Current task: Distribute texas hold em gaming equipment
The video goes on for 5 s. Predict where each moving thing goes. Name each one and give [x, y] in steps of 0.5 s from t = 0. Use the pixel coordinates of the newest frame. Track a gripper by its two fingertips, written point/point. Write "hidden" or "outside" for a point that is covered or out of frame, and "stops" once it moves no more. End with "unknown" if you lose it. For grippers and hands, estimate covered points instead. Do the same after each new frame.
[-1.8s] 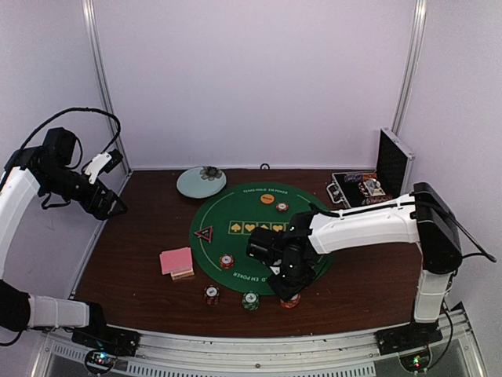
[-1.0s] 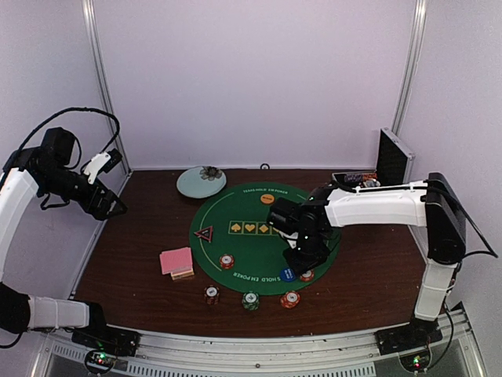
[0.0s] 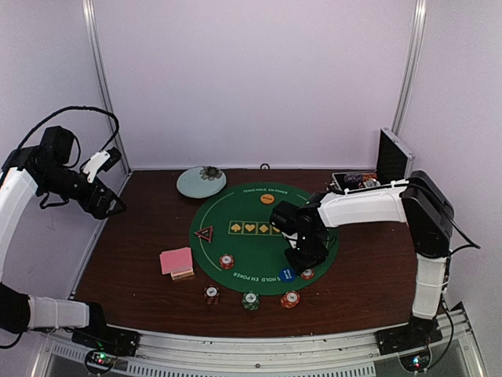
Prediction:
green poker chip stack: [250, 299] [250, 299] [250, 299] [250, 299] [250, 299] [250, 299] hidden hidden hidden [297, 204] [297, 207]
robot's right gripper: [298, 272]/[310, 266] [292, 263]/[312, 253] [233, 296]/[256, 274] [238, 306]/[257, 287] [242, 305]/[257, 291] [244, 304]/[255, 293] [245, 302]/[255, 293] [247, 282]/[258, 273] [285, 208]/[297, 203] [296, 204]/[306, 201] [295, 209]/[305, 207]

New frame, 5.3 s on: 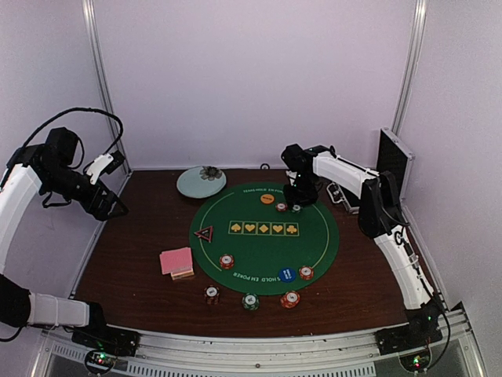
robot's right gripper: [291, 208]/[305, 206] [290, 199]/[308, 195] [246, 262]/[267, 243] [238, 309]/[256, 288] [242, 307]/[257, 289] [244, 305]/[255, 293] [246, 304]/[255, 293] [236, 290]/[246, 279] [216, 248]/[227, 242] [214, 246]/[225, 240] [212, 247]/[223, 241]

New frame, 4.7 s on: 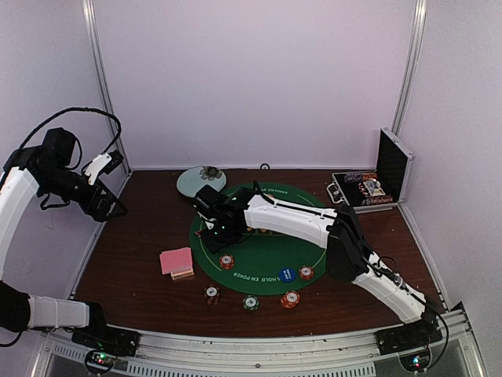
robot's right gripper: [212, 247]/[223, 242] [213, 248]/[225, 242] [211, 246]/[230, 237] [223, 258]/[248, 240] [237, 307]/[261, 285] [240, 312]/[260, 294] [241, 311]/[257, 297] [244, 307]/[254, 298] [247, 302]/[257, 293] [246, 303]/[256, 293] [268, 262]/[280, 254]

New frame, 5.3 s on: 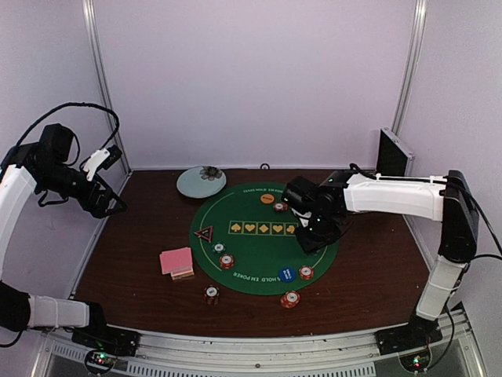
green poker chip stack: [312, 248] [323, 257] [320, 259] [321, 261] [321, 261] [321, 261] hidden hidden hidden hidden [321, 261]
black and red poker chip: [211, 291] [211, 291] [211, 291] [211, 291] [211, 291] hidden hidden hidden hidden hidden [179, 286]
robot's right gripper: [305, 251]/[317, 245] [317, 257]/[329, 252] [315, 260]/[328, 255] [305, 249]/[325, 240] [215, 281]/[238, 262] [201, 300]/[220, 280] [205, 305]/[220, 289] [207, 301]/[218, 290] [209, 296]/[218, 287] [212, 269]/[221, 261] [254, 216]/[262, 213]

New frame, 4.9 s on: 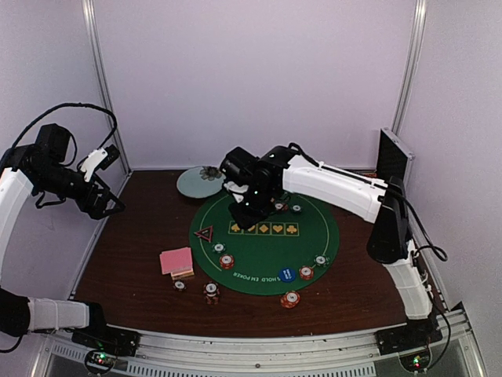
robot's right gripper: [241, 227]/[249, 222] [268, 211]/[275, 208] [242, 232]/[253, 226] [202, 292]/[224, 271] [201, 295]/[219, 275] [206, 300]/[221, 282] [208, 298]/[219, 286] [206, 296]/[217, 284] [207, 296]/[218, 285] [208, 295]/[217, 285] [204, 284]/[213, 274]

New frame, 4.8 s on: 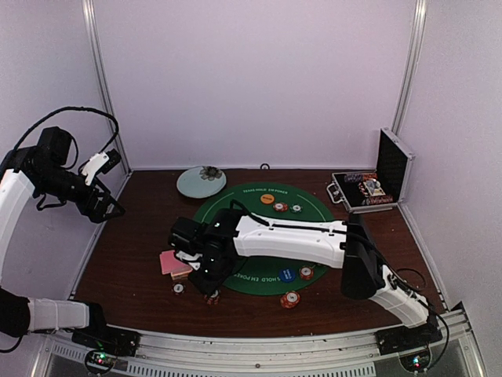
robot's right gripper: [204, 290]/[213, 280] [224, 238]/[235, 230] [257, 207]/[267, 201] [259, 208]/[269, 204] [257, 213]/[272, 206] [247, 201]/[263, 193] [200, 269]/[222, 247] [203, 298]/[220, 278] [208, 298]/[222, 282] [210, 299]/[221, 286] [210, 298]/[218, 289]

